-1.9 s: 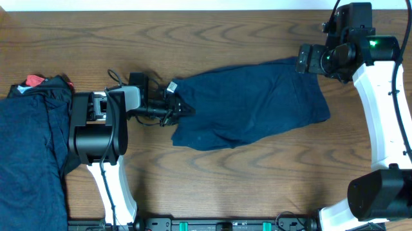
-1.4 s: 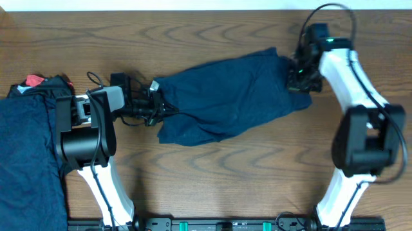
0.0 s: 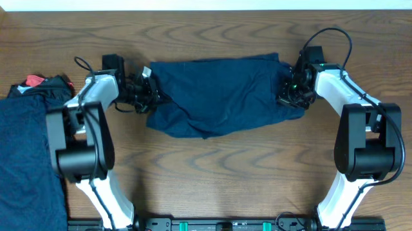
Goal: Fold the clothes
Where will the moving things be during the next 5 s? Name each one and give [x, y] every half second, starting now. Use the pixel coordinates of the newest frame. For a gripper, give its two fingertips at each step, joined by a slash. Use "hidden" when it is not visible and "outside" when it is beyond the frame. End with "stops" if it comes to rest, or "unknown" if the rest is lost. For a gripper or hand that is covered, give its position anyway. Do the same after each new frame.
navy blue shorts: [222, 95] [233, 92] [245, 90] [254, 94] [261, 100] [264, 103] [276, 111] [279, 113] stops
robot's left gripper: [172, 94]/[172, 93] [196, 75]/[196, 74] [233, 65]/[233, 65] [254, 79]/[254, 79] [257, 84]/[258, 84] [264, 93]/[265, 93] [277, 111]/[298, 114] [298, 112]/[317, 119] [300, 115]/[320, 123] [301, 85]/[321, 93] [216, 70]/[237, 65]
robot's right gripper: [280, 106]/[280, 106] [278, 107]/[278, 107] [278, 107]/[278, 107] [278, 107]/[278, 107] [287, 117]/[296, 120] [315, 78]/[328, 83] [340, 54]/[355, 60] [341, 55]/[355, 60] [349, 58]/[363, 64] [359, 59]/[373, 66] [359, 59]/[373, 65]

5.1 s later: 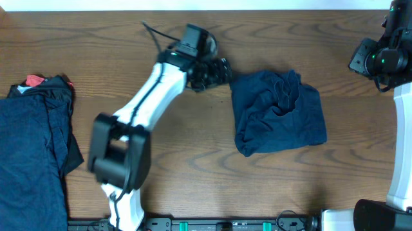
navy blue shorts: [279, 114] [286, 118] [290, 120] [290, 120] [290, 120] [290, 120] [293, 120] [301, 119] [253, 98] [233, 89] [232, 90]
robot's left gripper: [221, 79]/[241, 74] [257, 129]/[277, 128] [256, 128]/[281, 129] [250, 114]/[277, 114] [250, 119]/[276, 121] [225, 107]/[250, 103] [257, 123]/[281, 124] [267, 123]/[268, 123] [216, 98]/[216, 98] [187, 94]/[210, 87] [187, 89]/[211, 81]
robot's right gripper: [359, 59]/[373, 65] [359, 59]/[372, 65] [344, 72]/[356, 76] [330, 78]/[342, 82] [311, 82]/[329, 86] [308, 81]/[326, 85] [309, 79]/[327, 82] [313, 75]/[330, 77] [313, 74]/[330, 77] [308, 71]/[325, 73] [270, 94]/[281, 95]

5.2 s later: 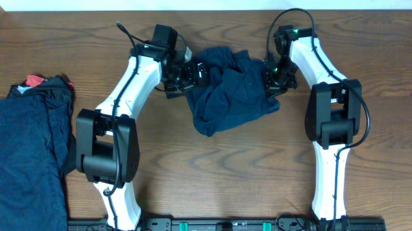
navy blue shorts: [232, 90] [229, 91] [231, 94] [238, 100] [238, 100] [238, 100] [238, 100] [237, 100] [235, 99] [233, 98] [233, 94]
robot's left gripper: [192, 86]/[216, 79] [220, 95]/[246, 94] [236, 118]/[261, 120] [244, 122]/[269, 126] [245, 103]/[273, 110] [217, 83]/[247, 87] [189, 81]/[220, 80] [184, 82]/[215, 80] [180, 81]/[210, 78] [152, 76]/[182, 68] [143, 77]/[173, 68]
robot's right gripper: [269, 97]/[270, 97] [267, 99]/[267, 99] [272, 102]/[272, 102] [278, 100]/[288, 102] [280, 95]/[291, 97] [266, 84]/[285, 83] [239, 87]/[259, 82] [244, 97]/[245, 97] [242, 97]/[242, 97] [236, 79]/[236, 79] [213, 84]/[213, 84]

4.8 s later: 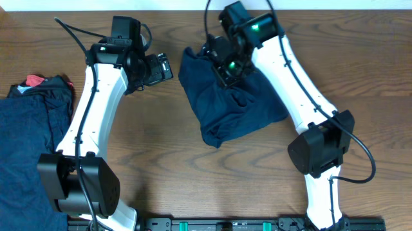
navy blue shorts: [232, 97] [236, 89] [242, 77] [268, 74] [276, 76] [284, 77] [264, 77] [242, 75] [262, 75] [265, 81] [265, 81]
robot's left gripper: [144, 76]/[173, 66] [143, 79]/[173, 70] [143, 80]/[173, 70] [143, 80]/[173, 70] [143, 81]/[173, 72] [144, 85]/[173, 76] [126, 89]/[154, 76] [126, 98]/[153, 85] stops
robot's right gripper: [220, 84]/[220, 84] [212, 70]/[212, 70] [235, 61]/[235, 61] [280, 60]/[280, 60] [290, 57]/[290, 57] [261, 54]/[261, 54] [211, 58]/[211, 58] [230, 53]/[230, 53] [278, 67]/[309, 77] [269, 72]/[301, 79] [299, 82]/[328, 94]

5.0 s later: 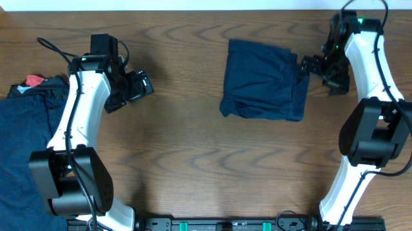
navy blue shorts: [265, 81] [265, 81] [257, 79] [251, 77] [239, 74] [261, 72] [336, 68] [383, 85] [409, 110] [408, 114] [407, 117]
robot's left gripper: [125, 96]/[153, 84] [125, 96]/[153, 85] [125, 95]/[153, 84] [125, 95]/[153, 84] [125, 99]/[153, 88] [127, 98]/[155, 87] [149, 98]/[177, 90] [175, 100]/[204, 98] [191, 107]/[220, 108] [193, 105]/[221, 107] [195, 101]/[223, 103]
robot's right gripper: [299, 82]/[328, 94] [283, 97]/[307, 108] [271, 83]/[289, 96] [267, 83]/[283, 95] [262, 95]/[262, 95] [278, 93]/[278, 93] [369, 87]/[369, 87] outside outside outside outside

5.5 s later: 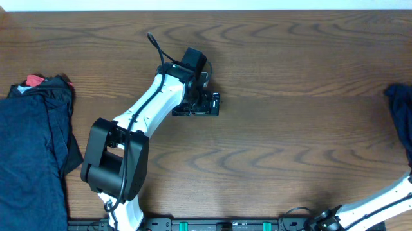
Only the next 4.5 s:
robot's left gripper: [195, 108]/[223, 109] [191, 105]/[219, 107] [150, 79]/[188, 81] [83, 113]/[131, 110] [77, 116]/[126, 112] [78, 119]/[127, 115] [50, 79]/[102, 68] [40, 109]/[88, 101] [73, 125]/[111, 119] [92, 125]/[125, 118]
robot's right gripper: outside outside outside [376, 56]/[407, 80] [374, 59]/[405, 83] stops

